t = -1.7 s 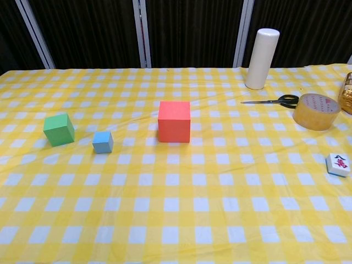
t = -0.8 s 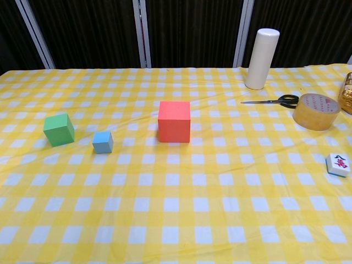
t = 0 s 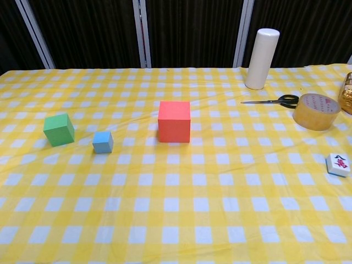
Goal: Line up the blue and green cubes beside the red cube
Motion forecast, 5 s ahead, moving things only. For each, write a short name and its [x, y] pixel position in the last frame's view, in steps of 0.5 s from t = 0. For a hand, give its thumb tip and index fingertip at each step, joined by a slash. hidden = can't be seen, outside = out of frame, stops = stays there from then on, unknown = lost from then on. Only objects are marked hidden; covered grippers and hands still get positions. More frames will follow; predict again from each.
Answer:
green cube: [59, 130] [59, 130] [59, 130] [59, 130] [59, 130] [59, 131] [58, 131] [65, 118] [93, 100] [120, 103] [132, 116]
left robot hand: outside [12, 106]/[18, 85] [25, 128]/[31, 107] [44, 134]/[49, 113] [52, 137]/[58, 114] [56, 140]/[60, 116] [55, 139]/[59, 116] [62, 126]/[67, 103] [90, 109]/[95, 85] [118, 111]/[122, 89] [130, 124]/[135, 102]

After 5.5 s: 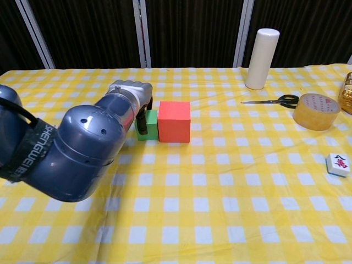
green cube: [147, 125] [155, 125] stops
large red cube: [174, 122] [182, 122] stops
left robot hand: [144, 133]/[149, 112] [153, 133]/[158, 112] [153, 134]/[159, 113] [144, 127]/[152, 105] [113, 111]/[124, 89] [73, 120]/[84, 97] [83, 138]/[95, 114] [88, 149]/[100, 126] [93, 152]/[104, 131] [95, 153]/[106, 133] [95, 150]/[106, 131]

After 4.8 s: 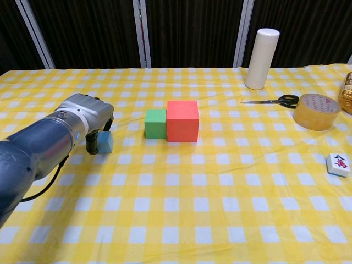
small blue cube: [103, 142] [105, 140] [110, 120] [121, 119] [133, 122] [141, 129] [142, 128] stops
left robot hand: [95, 152]/[106, 133] [96, 148]/[107, 129] [102, 129]/[111, 110] [113, 128]/[122, 109] [126, 130]/[135, 112] [135, 137]/[144, 119] [137, 136]/[146, 118] [137, 133]/[146, 114] [133, 127]/[143, 105] [60, 93]/[78, 61] outside

